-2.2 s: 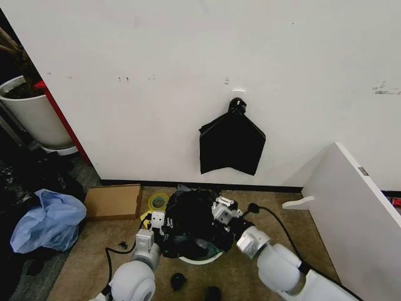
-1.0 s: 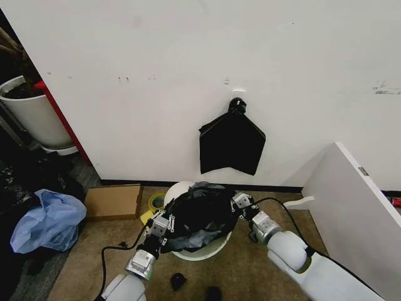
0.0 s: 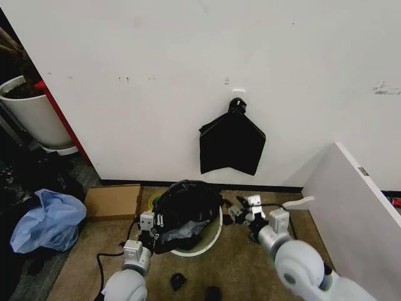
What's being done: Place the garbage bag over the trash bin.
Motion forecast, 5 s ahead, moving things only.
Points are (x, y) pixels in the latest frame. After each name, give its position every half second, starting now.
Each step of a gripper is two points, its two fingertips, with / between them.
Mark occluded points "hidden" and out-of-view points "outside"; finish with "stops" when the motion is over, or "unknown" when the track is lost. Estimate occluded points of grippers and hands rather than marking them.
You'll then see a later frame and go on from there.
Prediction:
black garbage bag: (187, 214) (188, 217) (192, 218) (193, 215) (196, 210) (195, 208) (194, 207) (192, 205) (195, 208) stops
white trash bin: (190, 220) (190, 223) (190, 225) (192, 222) (194, 216) (194, 213) (193, 210) (192, 208) (195, 212) stops
robot's left gripper: (161, 204)/(162, 204) (163, 206)/(164, 206) (165, 206)/(166, 206) (165, 204)/(166, 204) (164, 198)/(165, 198) (163, 194)/(164, 194) (161, 195)/(162, 195) (160, 196)/(161, 196) (166, 200)/(167, 200) stops
robot's right gripper: (236, 197)/(226, 200) (236, 201)/(213, 210) (224, 208)/(214, 215) (224, 213)/(224, 213) (235, 207)/(235, 207) (232, 215)/(232, 215) (230, 217)/(228, 218) (252, 203)/(236, 208) (226, 214)/(205, 232) (211, 223)/(201, 232) (207, 223)/(207, 223)

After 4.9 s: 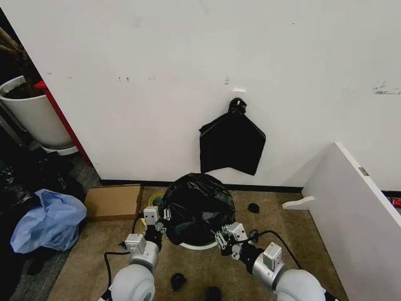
black garbage bag: (197, 209) (196, 206) (198, 208) (201, 210) (201, 211) (194, 209) (188, 197) (188, 208) (197, 231) (199, 237) (201, 239)
white trash bin: (198, 213) (197, 208) (199, 210) (201, 212) (201, 213) (195, 211) (190, 199) (190, 208) (200, 226) (203, 231) (204, 231)
robot's left gripper: (168, 200)/(169, 200) (166, 198)/(166, 197) (165, 199)/(166, 199) (172, 206)/(172, 206) (171, 208)/(172, 208) (164, 204)/(165, 204) (160, 187)/(161, 187) (160, 191)/(161, 191) (177, 203)/(178, 204) (178, 204)/(179, 205) (180, 206)/(181, 207)
robot's right gripper: (208, 223)/(207, 224) (203, 235)/(203, 235) (203, 254)/(203, 254) (206, 252)/(206, 252) (207, 252)/(207, 253) (212, 249)/(204, 265) (244, 223)/(230, 233) (255, 185)/(247, 183) (248, 191)/(240, 195) (243, 202)/(237, 208) (233, 205)/(231, 208)

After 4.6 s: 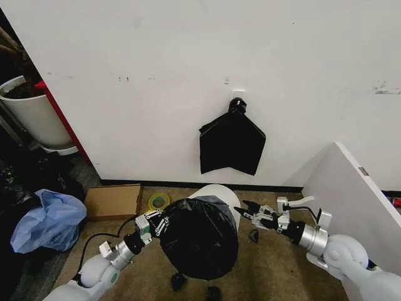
black garbage bag: (199, 238) (201, 239) (204, 240) (208, 240) (206, 231) (201, 215) (204, 209) (215, 211) (227, 213) (231, 217) (234, 219)
white trash bin: (203, 231) (205, 232) (206, 232) (210, 235) (207, 229) (202, 215) (204, 210) (215, 211) (226, 213) (229, 216) (232, 219)
robot's left gripper: (179, 205)/(179, 206) (180, 206)/(181, 207) (180, 205)/(181, 206) (187, 206)/(188, 207) (182, 201)/(183, 202) (173, 190)/(174, 190) (175, 193)/(176, 193) (187, 191)/(188, 192) (200, 194)/(201, 195) (203, 196)/(204, 197) (204, 198)/(205, 199)
robot's right gripper: (241, 202)/(235, 208) (231, 208)/(230, 210) (229, 210)/(229, 210) (237, 202)/(237, 202) (245, 195)/(243, 196) (250, 182)/(240, 183) (227, 198)/(227, 198) (212, 215)/(211, 215) (210, 209)/(210, 209) (219, 207)/(219, 207) (223, 208)/(223, 208)

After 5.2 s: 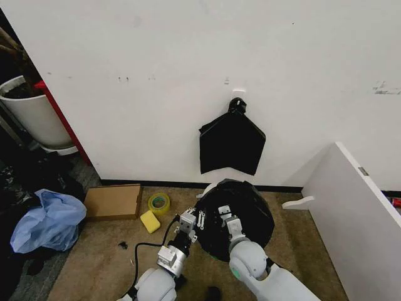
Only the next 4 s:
black garbage bag: (234, 220) (232, 221) (232, 222) (230, 222) (227, 221) (216, 216) (210, 210) (210, 209) (210, 215)
white trash bin: (232, 219) (230, 221) (230, 221) (228, 221) (226, 221) (216, 217) (210, 213) (210, 213) (210, 219)
robot's left gripper: (205, 199)/(206, 199) (203, 200)/(204, 201) (203, 201)/(204, 201) (201, 202)/(202, 202) (201, 201)/(202, 202) (192, 202)/(192, 202) (179, 199)/(180, 199) (186, 203)/(187, 202) (180, 208)/(192, 206)
robot's right gripper: (218, 209)/(218, 209) (221, 211)/(221, 211) (222, 215)/(222, 215) (222, 207)/(222, 207) (209, 210)/(209, 210) (207, 206)/(199, 210) (239, 193)/(215, 199) (249, 196)/(223, 200) (246, 199)/(221, 202)

